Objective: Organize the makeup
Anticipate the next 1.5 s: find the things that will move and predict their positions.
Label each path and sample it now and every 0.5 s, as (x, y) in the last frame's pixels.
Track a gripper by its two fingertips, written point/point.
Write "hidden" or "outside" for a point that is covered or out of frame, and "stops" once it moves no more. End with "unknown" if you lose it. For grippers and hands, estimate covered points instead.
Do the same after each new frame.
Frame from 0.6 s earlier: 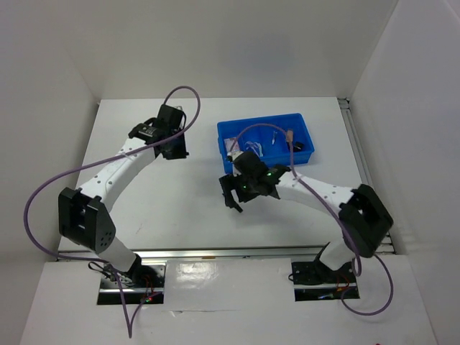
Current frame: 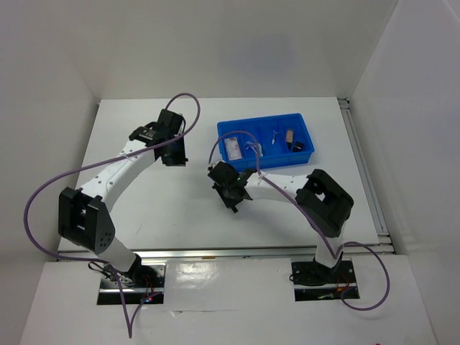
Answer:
thin black makeup stick: (231, 204) (264, 129) (273, 134) (265, 141)
robot's right gripper: (229, 203)/(231, 202) (263, 125)/(264, 125) (268, 130)/(281, 130) (294, 121)/(316, 129)

